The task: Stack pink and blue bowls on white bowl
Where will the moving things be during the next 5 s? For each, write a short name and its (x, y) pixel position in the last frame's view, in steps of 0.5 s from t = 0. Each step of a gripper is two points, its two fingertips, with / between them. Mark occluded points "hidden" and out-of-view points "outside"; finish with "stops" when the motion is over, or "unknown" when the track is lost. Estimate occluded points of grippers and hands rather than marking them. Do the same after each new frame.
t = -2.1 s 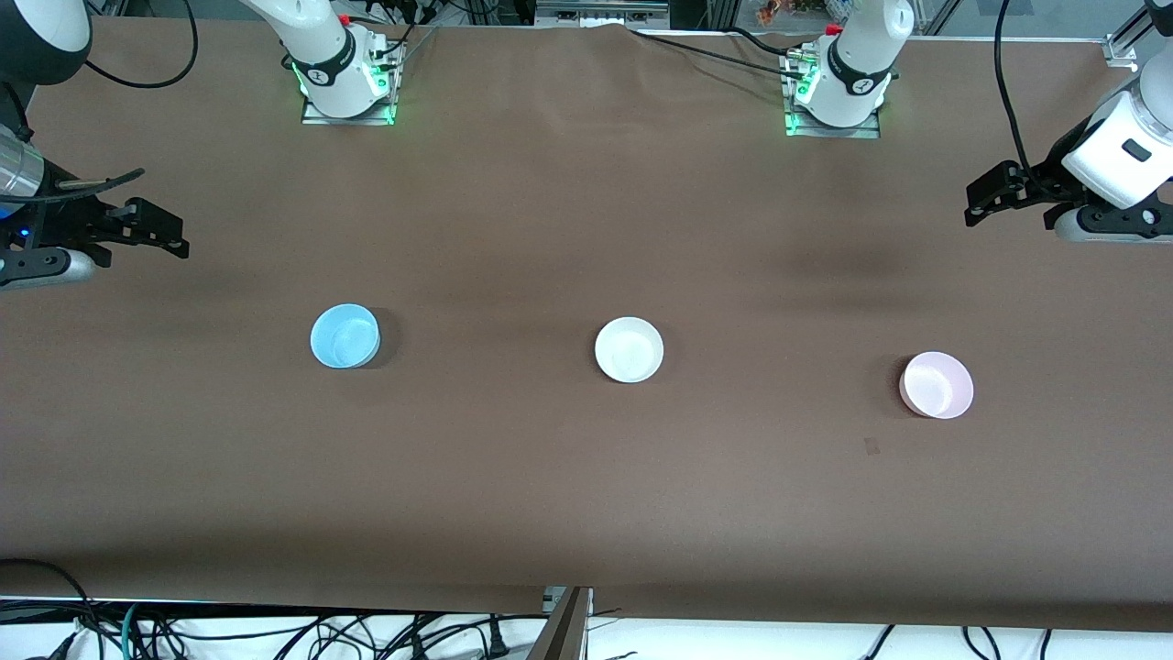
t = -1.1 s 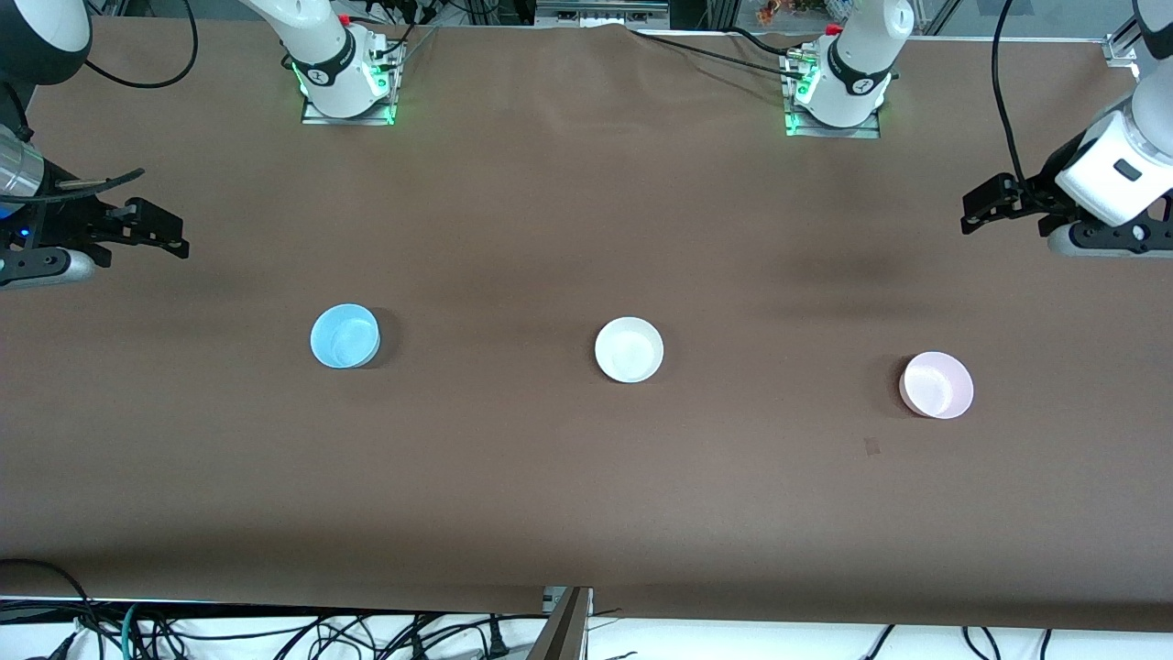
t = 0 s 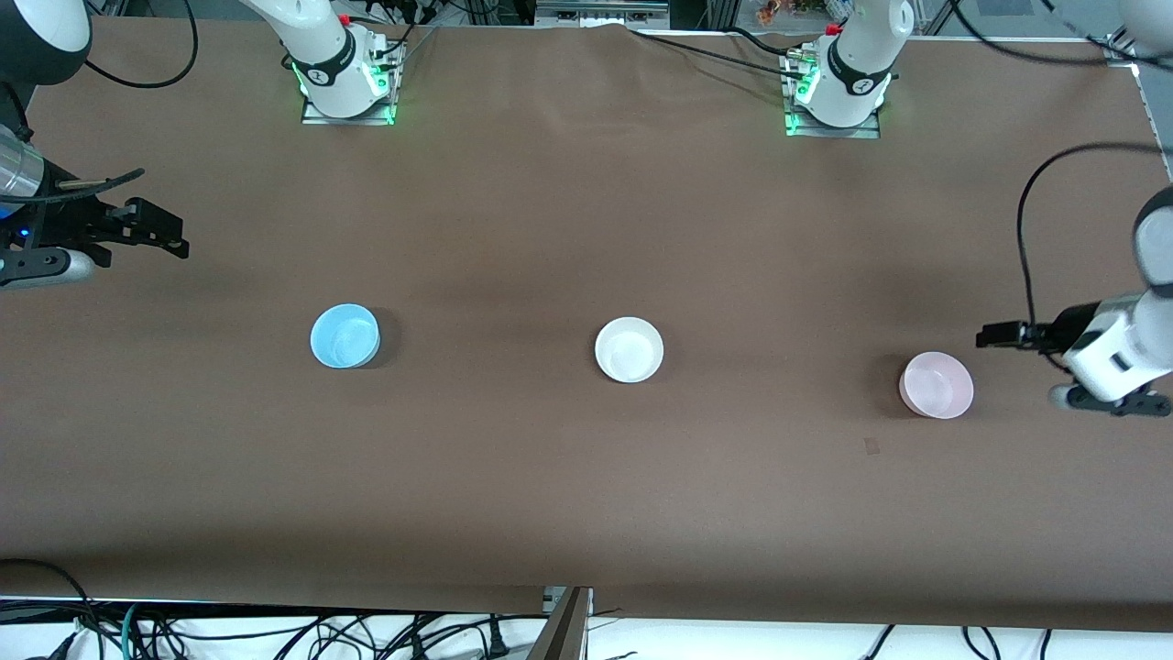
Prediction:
pink bowl: (937, 385) (937, 385) (937, 385) (937, 385) (942, 383) (931, 380) (874, 372) (753, 358) (648, 345) (641, 350) (633, 349)
robot's left gripper: (981, 340)/(1039, 346) (967, 385)/(1021, 397) (952, 387)/(997, 412) (956, 394)/(978, 409) (966, 402)/(967, 403) (959, 401)/(961, 402) (901, 392)/(902, 393) (781, 365)/(782, 365) (672, 342)/(674, 342) (671, 347)/(673, 347) (659, 342)/(660, 342)
robot's right gripper: (113, 259)/(183, 252) (113, 259)/(183, 252) (113, 259)/(183, 252) (112, 259)/(183, 252) (109, 259)/(180, 252) (104, 264)/(175, 257) (107, 275)/(176, 270) (142, 298)/(206, 293) (202, 339)/(257, 332) (254, 352)/(305, 345) (278, 349)/(324, 342)

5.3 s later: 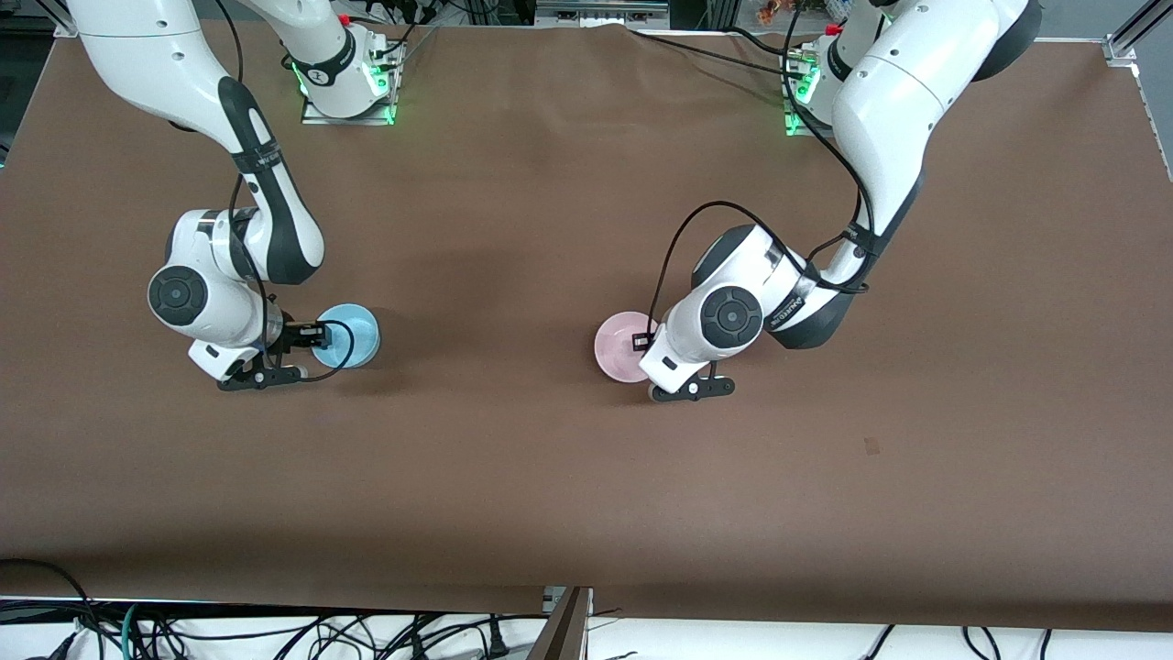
blue bowl: (345, 335) (344, 337) (340, 345) (350, 346) (425, 345) (500, 343) (581, 350) (624, 359) (630, 357) (629, 351) (633, 343)
robot's left gripper: (658, 344)/(660, 344) (653, 345)/(665, 343) (645, 357)/(690, 351) (709, 389)/(761, 380) (824, 374)/(886, 382) (925, 334)/(1004, 338) (962, 329)/(1042, 329) (990, 324)/(1070, 327) (975, 279)/(1049, 278) (970, 237)/(1043, 235) (969, 222)/(1042, 221)
robot's right gripper: (287, 348)/(322, 344) (304, 349)/(324, 348) (311, 349)/(314, 349) (305, 349)/(307, 349) (351, 347)/(352, 347) (452, 334)/(453, 334) (558, 343)/(559, 343) (606, 346)/(607, 347) (599, 351)/(600, 351) (600, 340)/(601, 340) (606, 332)/(608, 333)

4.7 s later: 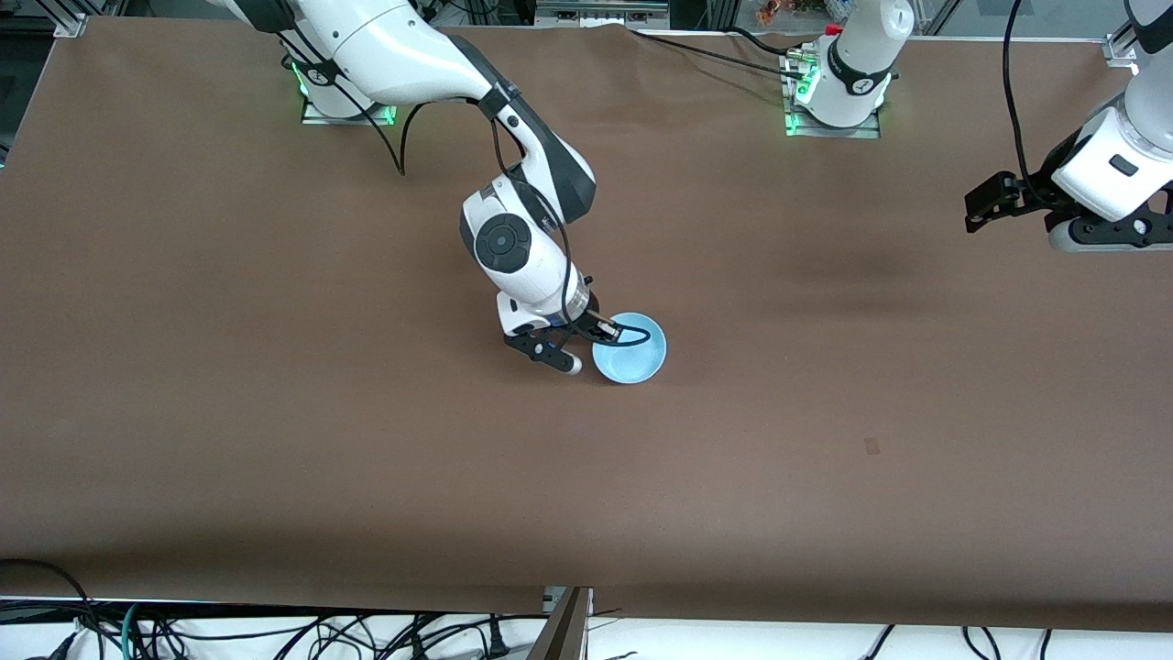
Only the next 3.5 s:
robot's left gripper: (970, 225)/(1043, 224) (969, 222)/(1042, 221) (969, 222)/(1042, 221) (969, 222)/(1042, 221) (963, 221)/(1036, 221) (949, 219)/(1022, 221) stops
robot's right gripper: (601, 338)/(603, 339) (606, 332)/(608, 333) (603, 333)/(606, 335) (588, 331)/(622, 346) (486, 321)/(538, 342) (316, 261)/(380, 274) (256, 259)/(319, 268) (206, 253)/(270, 255)

